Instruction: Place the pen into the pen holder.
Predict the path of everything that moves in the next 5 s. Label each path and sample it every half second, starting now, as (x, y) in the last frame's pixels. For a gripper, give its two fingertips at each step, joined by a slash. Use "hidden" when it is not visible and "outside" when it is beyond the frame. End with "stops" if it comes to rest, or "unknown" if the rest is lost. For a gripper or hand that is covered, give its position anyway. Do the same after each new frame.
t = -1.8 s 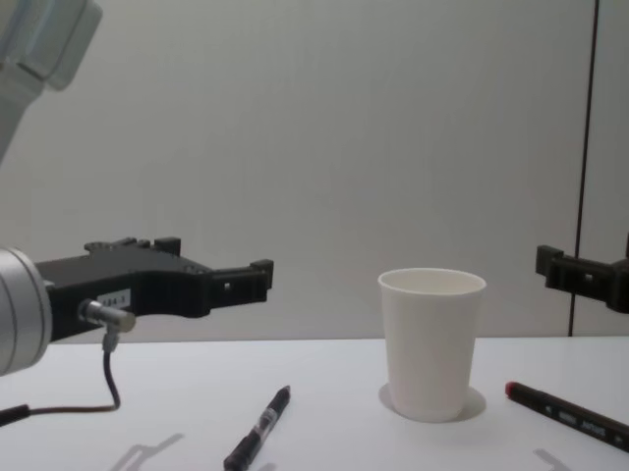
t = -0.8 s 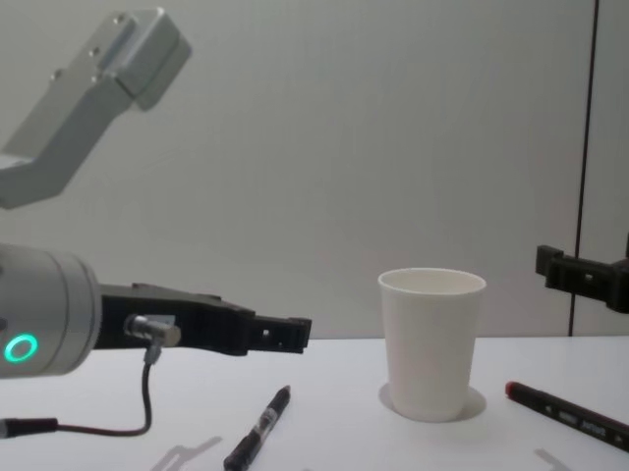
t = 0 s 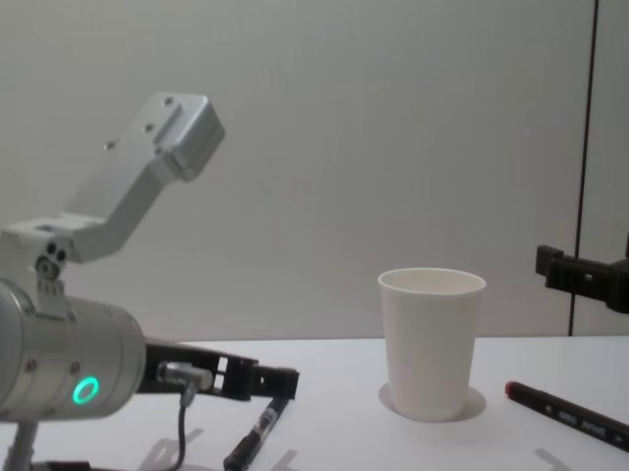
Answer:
black ballpoint pen: (258, 430) (258, 430) (258, 430) (258, 430) (258, 430) (258, 430) (262, 431) (260, 424) (247, 373) (245, 318) (257, 277)
left gripper: (208, 363)/(293, 384) (206, 405)/(298, 428) (204, 427)/(297, 448) (210, 429)/(302, 450) (211, 426)/(304, 448) (228, 429)/(286, 444) (244, 431)/(271, 439) (248, 424)/(264, 428) (234, 376)/(249, 381) (228, 324)/(243, 329) (230, 285)/(249, 289)

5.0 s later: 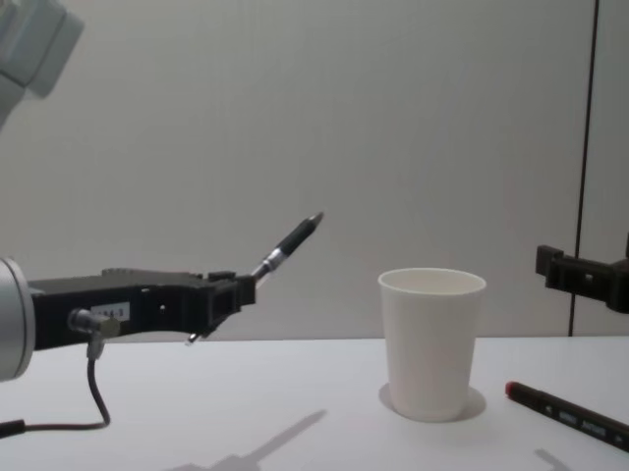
black ballpoint pen: (257, 277) (328, 256) (399, 236) (427, 228) (435, 226) stops
left gripper: (230, 285)/(249, 289) (298, 266)/(317, 272) (366, 247)/(386, 254) (392, 240)/(413, 248) (400, 238)/(421, 246) stops
right gripper: (543, 259)/(627, 245) (543, 259)/(627, 245) (543, 259)/(627, 245) (544, 247)/(627, 246) (557, 215)/(627, 245) (561, 179)/(619, 241) (541, 153)/(592, 239) (496, 141)/(545, 242) (461, 142)/(514, 239) (433, 147)/(488, 233) (427, 156)/(472, 223)

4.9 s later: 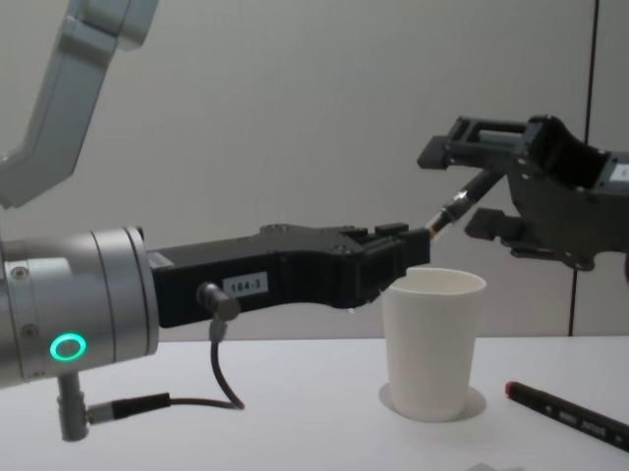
black ballpoint pen: (438, 225) (439, 225) (439, 226) (441, 226) (450, 223) (477, 206) (528, 168) (500, 124) (455, 152) (426, 194) (422, 230)
left gripper: (403, 237)/(424, 245) (399, 237)/(430, 247) (396, 236)/(436, 248) (391, 235)/(444, 250) (379, 234)/(455, 254) (372, 233)/(462, 256) stops
right gripper: (426, 154)/(473, 225) (432, 163)/(469, 216) (438, 172)/(464, 206) (445, 179)/(462, 198) (452, 176)/(469, 194) (476, 160)/(494, 174) (524, 125)/(544, 132) (492, 87)/(513, 92) (443, 120)/(465, 122) (413, 161)/(435, 163) (410, 196)/(432, 196)

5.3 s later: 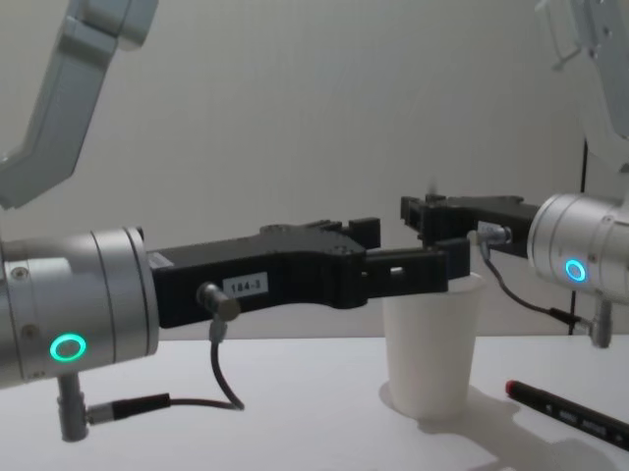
black ballpoint pen: (425, 270) (429, 320) (435, 322) (438, 322) (436, 322) (444, 326) stops
left gripper: (372, 233)/(462, 256) (372, 233)/(462, 256) (372, 233)/(462, 256) (370, 233)/(460, 256) (349, 233)/(439, 258) (306, 231)/(396, 259) (262, 222)/(353, 251) (228, 211)/(320, 241) (220, 209)/(313, 238) stops
right gripper: (405, 209)/(433, 206) (387, 220)/(446, 212) (381, 214)/(460, 206) (402, 185)/(483, 184) (436, 193)/(519, 191) (491, 228)/(579, 221) (534, 254)/(621, 242) (543, 259)/(627, 245) (552, 261)/(627, 249) (601, 258)/(627, 255) outside

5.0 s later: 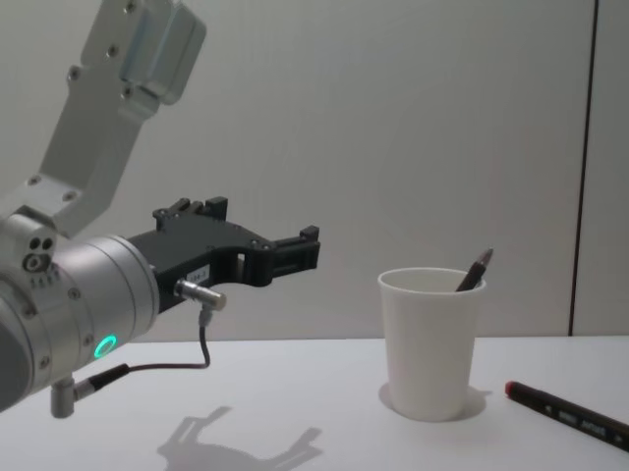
right gripper: outside outside (609, 339)/(627, 336) (585, 377)/(627, 365) (564, 384)/(627, 369) (542, 394)/(620, 367) (537, 404)/(615, 378) (532, 414)/(609, 388) (528, 422)/(603, 397) (532, 421)/(596, 400) (535, 420)/(589, 402)

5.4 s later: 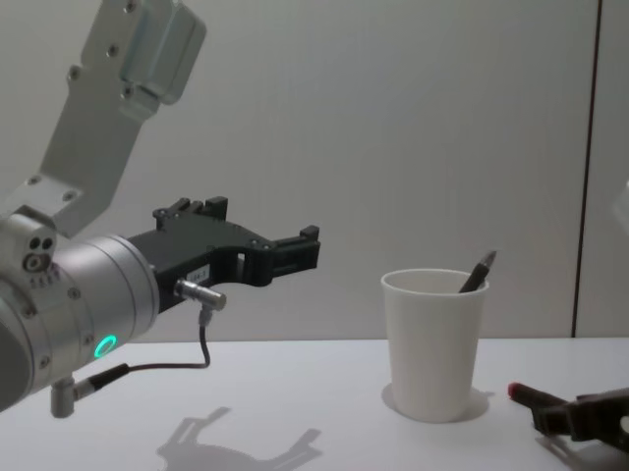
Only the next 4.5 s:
black marker with red end: (574, 417) (575, 417) (577, 418) (579, 420) (579, 385) (574, 320) (568, 250) (552, 186) (494, 146) (451, 163)
right gripper: (538, 419)/(583, 404) (544, 419)/(581, 406) (550, 419)/(578, 407) (558, 416)/(579, 406) (558, 378)/(579, 368) (550, 311)/(574, 301) (542, 238)/(567, 227) (524, 171)/(551, 160) (471, 131)/(497, 118) (425, 146)/(451, 134)

